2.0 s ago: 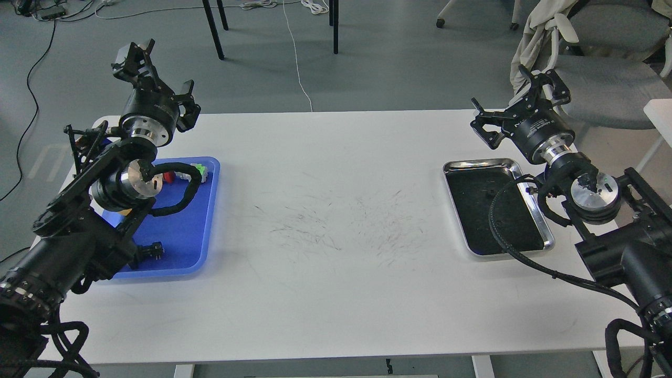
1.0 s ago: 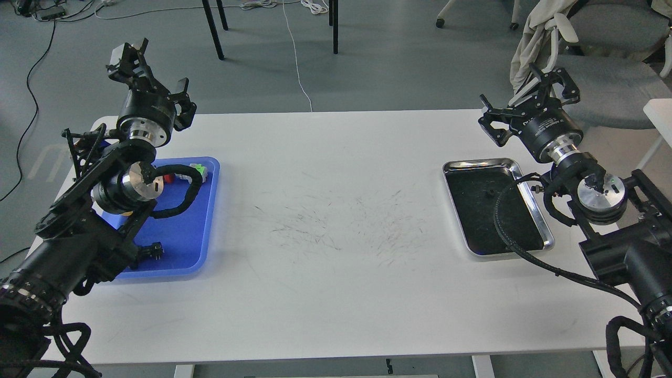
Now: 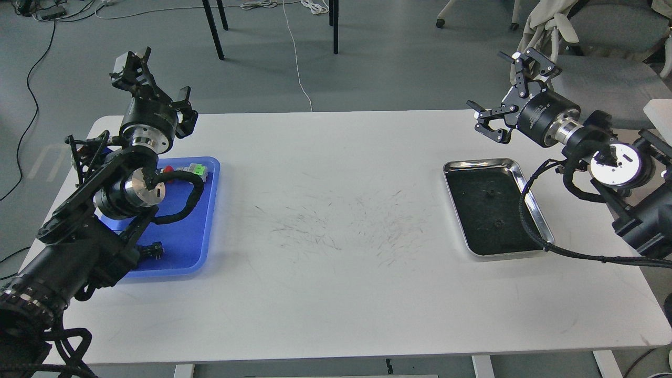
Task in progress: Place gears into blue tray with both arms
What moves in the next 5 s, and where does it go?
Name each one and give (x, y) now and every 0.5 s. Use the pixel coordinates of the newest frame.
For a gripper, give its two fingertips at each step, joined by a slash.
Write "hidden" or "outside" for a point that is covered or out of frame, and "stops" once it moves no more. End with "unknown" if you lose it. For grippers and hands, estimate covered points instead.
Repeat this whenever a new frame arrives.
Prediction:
robot's left gripper: (149, 52)/(187, 86) (146, 52)/(184, 86) (146, 56)/(183, 90) (146, 62)/(183, 95) (145, 62)/(183, 95) (145, 63)/(182, 96) (145, 66)/(182, 99) (145, 65)/(181, 99) (144, 64)/(181, 97) (140, 60)/(177, 94) (139, 60)/(177, 95)
robot's right gripper: (503, 56)/(474, 100) (486, 117)/(511, 151) (491, 183)/(534, 183) (486, 189)/(525, 188) (483, 192)/(518, 191) (488, 196)/(510, 196) (495, 197)/(496, 197) (480, 177)/(481, 177) (434, 97)/(435, 97) (321, 160)/(321, 160) (303, 181)/(304, 181)

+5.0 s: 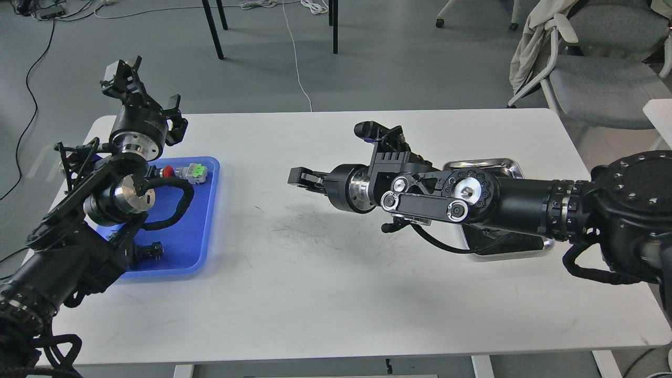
robot's left gripper: (139, 60)/(176, 95) (140, 60)/(178, 94) (138, 58)/(176, 92) (133, 55)/(172, 89) (133, 44)/(170, 81) (255, 82)/(255, 117) (328, 228)/(300, 217) (322, 240)/(295, 219) (324, 244)/(304, 225) (316, 239)/(315, 237) (275, 172)/(273, 170)
robot's right gripper: (303, 182)/(304, 182) (307, 219)/(311, 221) (302, 234)/(318, 240) (300, 197)/(330, 211) (391, 2)/(382, 52) (575, 43)/(530, 78) (571, 78)/(528, 109) (561, 79)/(520, 111) (554, 81)/(513, 113) stops

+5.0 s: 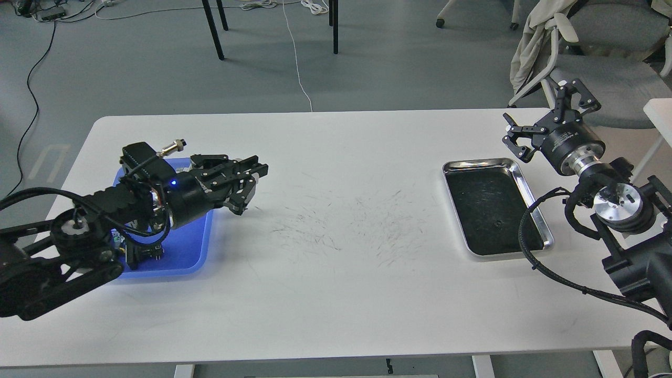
robot's left gripper: (272, 170)/(271, 169) (190, 178)/(188, 177) (182, 188)/(180, 187) (178, 191)/(164, 189) (181, 175)/(146, 173) outside/(121, 23) (146, 16)/(172, 61) (151, 42)/(183, 81) (145, 39)/(177, 79) stops
robot's right gripper: (551, 81)/(511, 113) (554, 81)/(514, 114) (555, 81)/(516, 114) (559, 80)/(519, 113) (559, 80)/(519, 113) (566, 60)/(525, 97) (496, 54)/(499, 99) (498, 163)/(540, 169) (495, 212)/(536, 211) (484, 219)/(517, 218) (497, 228)/(517, 227)

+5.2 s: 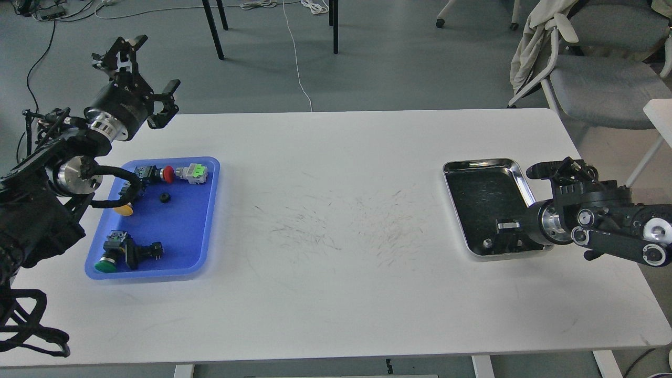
small black gear: (499, 225) (491, 220) hidden hidden hidden hidden (315, 227) stops
robot's left gripper: (146, 40)/(177, 80) (137, 35)/(170, 76) (137, 32)/(170, 73) (134, 25)/(166, 67) (130, 23)/(163, 65) (129, 20)/(163, 62) (126, 20)/(160, 62) (125, 21)/(158, 64) (186, 14)/(191, 57) (293, 131)/(259, 127) (335, 203)/(300, 184)
robot's right gripper: (500, 227)/(519, 225) (501, 224)/(502, 224) (475, 116)/(476, 116) (321, 131)/(323, 131) (304, 205)/(306, 206) (301, 219)/(313, 224) (290, 213)/(322, 227) (304, 115)/(326, 145) (456, 7)/(428, 56) (596, 71)/(544, 99) (602, 99)/(553, 125)

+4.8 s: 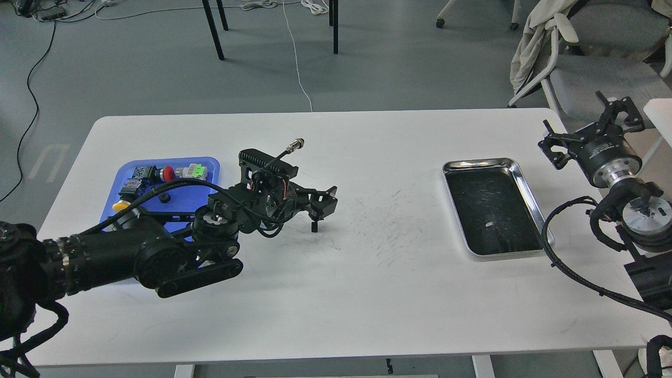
small black gear: (315, 227) hidden (315, 227) (314, 227) hidden hidden hidden hidden hidden (175, 208) (174, 211)
robot's left gripper: (336, 187)/(301, 170) (333, 225)/(301, 205) (327, 240)/(307, 227) (320, 231)/(310, 226) (315, 222)/(312, 221) (250, 119)/(247, 119) (165, 163)/(163, 165) (167, 204)/(164, 208) (175, 205)/(160, 225) (169, 179)/(148, 209) (148, 68)/(150, 111)
robot's right gripper: (600, 95)/(550, 120) (600, 101)/(551, 127) (602, 105)/(554, 131) (601, 103)/(552, 129) (603, 102)/(554, 128) (582, 95)/(536, 124) (578, 79)/(531, 109) (579, 81)/(532, 111) (579, 81)/(533, 111) (577, 82)/(531, 112) (578, 56)/(529, 88)

